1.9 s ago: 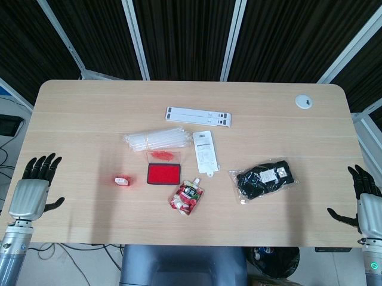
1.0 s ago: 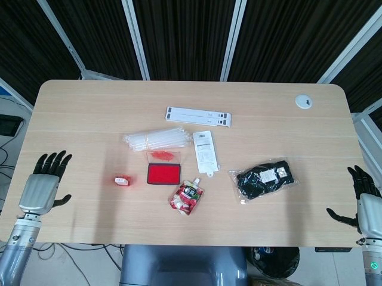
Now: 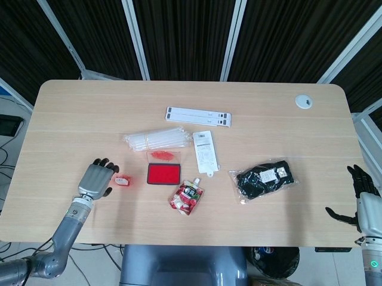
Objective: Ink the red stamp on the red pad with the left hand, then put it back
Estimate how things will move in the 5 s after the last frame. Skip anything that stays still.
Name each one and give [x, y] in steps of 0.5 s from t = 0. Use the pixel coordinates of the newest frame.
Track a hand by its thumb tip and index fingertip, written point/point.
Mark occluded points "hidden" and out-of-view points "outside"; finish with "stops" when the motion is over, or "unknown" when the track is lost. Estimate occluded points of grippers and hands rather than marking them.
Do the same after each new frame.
small red and white stamp: [122, 181] [122, 181] [122, 181] [122, 181] [124, 180] [135, 175] [150, 171] [157, 171] [158, 173] stops
left robot hand: [111, 189]/[118, 170] [117, 187]/[123, 172] [121, 185]/[126, 174] [122, 185]/[126, 175] [124, 184]/[127, 174] [135, 179]/[139, 169] [150, 175]/[155, 165] [156, 175]/[162, 165] [157, 176]/[164, 167] stops

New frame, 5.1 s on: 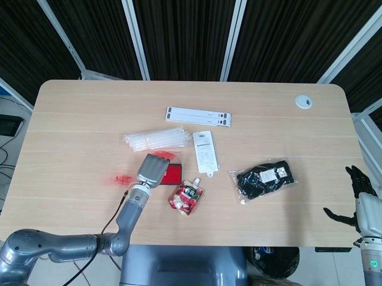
small red and white stamp: [160, 173] [159, 173] [158, 173] [150, 169] [135, 171] [125, 175] [123, 177] stops
left robot hand: [159, 176]/[167, 166] [158, 176]/[165, 166] [157, 176]/[165, 167] [149, 173]/[156, 163] [134, 175]/[139, 165] [125, 179]/[128, 169] [124, 180]/[127, 171] [125, 182]/[130, 172] [124, 182]/[129, 173] stops

